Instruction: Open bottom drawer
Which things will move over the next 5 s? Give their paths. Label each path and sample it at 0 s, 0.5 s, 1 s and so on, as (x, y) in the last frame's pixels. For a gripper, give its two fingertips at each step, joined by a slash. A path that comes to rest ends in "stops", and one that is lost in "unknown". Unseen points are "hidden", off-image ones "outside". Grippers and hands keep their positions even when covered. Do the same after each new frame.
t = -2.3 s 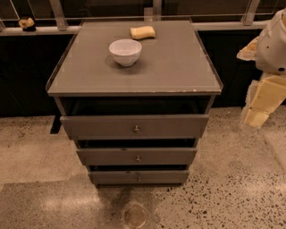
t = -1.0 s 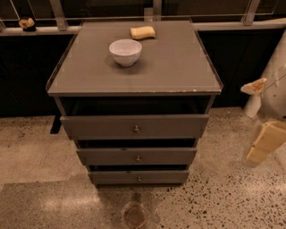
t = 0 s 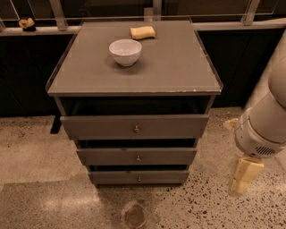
robot gripper with yellow fingers: (224, 124)/(234, 194) (223, 145)/(228, 212) (221, 165)/(222, 227) (215, 177)/(218, 227) (208, 180)/(213, 227) (208, 183)/(214, 227) (210, 189)/(216, 227) (206, 193)/(210, 227) (200, 190)/(204, 227) (194, 184)/(200, 226) (188, 178)/(195, 224)

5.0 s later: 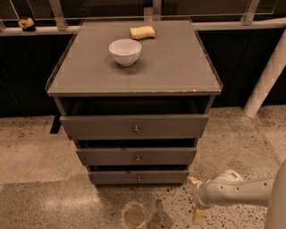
robot gripper with yellow fingers: (188, 178)/(195, 224) (191, 178)/(197, 222) (189, 178)/(195, 220) (185, 177)/(191, 216) (183, 176)/(190, 215) (178, 179)/(185, 216) (172, 179)/(181, 214) (173, 180)/(182, 216) (172, 177)/(182, 213) (170, 171)/(179, 203) (170, 167)/(177, 197)

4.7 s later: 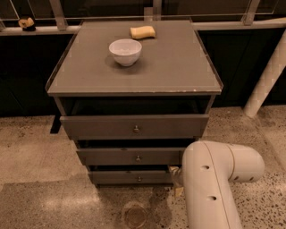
gray wooden drawer with knob: (139, 165) (139, 165) (139, 165) (139, 165) (139, 166) (139, 167) (139, 168) stops
robot gripper with yellow fingers: (169, 167)/(177, 197) (170, 168)/(177, 196) (170, 168)/(176, 194) (170, 169)/(174, 187) (170, 169)/(173, 184) (170, 170)/(173, 184) (171, 171)/(174, 186) (172, 172)/(176, 187) (172, 172)/(176, 188) (172, 173)/(176, 188) (173, 174)/(177, 189)

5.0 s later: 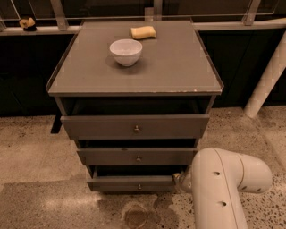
gray wooden drawer with knob: (139, 170) (139, 170) (139, 171) (139, 171) (139, 172) (139, 172) (139, 172) (138, 174) (138, 176) stops
robot gripper with yellow fingers: (173, 174)/(177, 189) (173, 174)/(177, 189) (174, 175)/(177, 190) (174, 175)/(177, 190) (174, 176)/(177, 190) (174, 176)/(178, 191) (175, 177)/(178, 191) (175, 179)/(178, 193) (175, 181)/(178, 195) (176, 182)/(178, 196) (176, 183)/(178, 197)

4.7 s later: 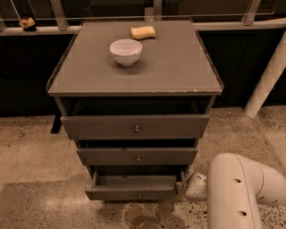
gray wooden drawer with knob: (138, 177) (138, 178) (138, 178) (138, 180) (138, 182) (138, 183) (138, 185) (138, 187) (138, 188) (138, 190) (137, 191)
robot gripper with yellow fingers: (176, 183)/(178, 196) (176, 183)/(179, 197) (176, 184)/(179, 197) (176, 186)/(179, 200) (176, 189)/(179, 202) (177, 191)/(180, 205) (177, 193)/(180, 207) (178, 195)/(180, 209) (178, 198)/(181, 211) (178, 200)/(181, 213) (179, 202)/(181, 216)

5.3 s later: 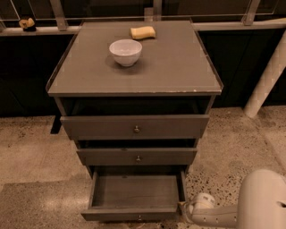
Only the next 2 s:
robot gripper with yellow fingers: (179, 203)/(181, 217) (179, 205)/(182, 219) (179, 206)/(182, 220) (179, 204)/(184, 224) (179, 198)/(189, 227)

